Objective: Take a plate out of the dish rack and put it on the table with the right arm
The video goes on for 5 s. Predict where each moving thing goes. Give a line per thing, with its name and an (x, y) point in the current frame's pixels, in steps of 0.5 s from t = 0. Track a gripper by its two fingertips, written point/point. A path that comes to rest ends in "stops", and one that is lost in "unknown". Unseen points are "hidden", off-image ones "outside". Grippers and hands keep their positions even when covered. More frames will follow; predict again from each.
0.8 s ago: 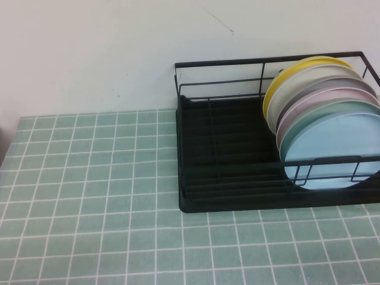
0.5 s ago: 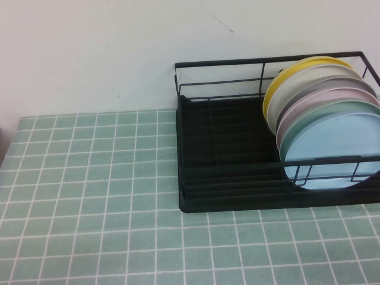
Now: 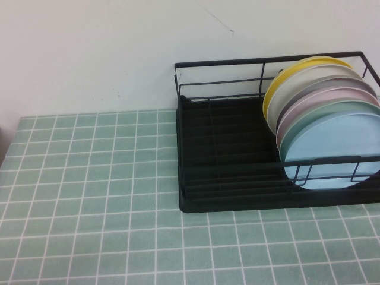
robot's right gripper: outside outside outside outside outside (367, 160)/(379, 139) (373, 131)/outside (362, 139)/(369, 114) (358, 133)/(364, 109) (369, 133)/(375, 108) (360, 132)/(366, 109)

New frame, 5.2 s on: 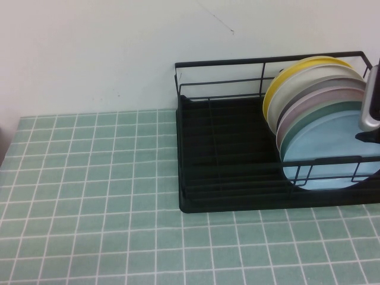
light blue plate: (335, 150) (335, 142) (367, 139) (372, 208) (338, 228) (323, 239) (320, 244) stops
robot's right gripper: (359, 133)/(364, 111) (369, 110)/(370, 106) outside outside outside (370, 239)/(374, 240) (368, 233)/outside outside outside outside outside

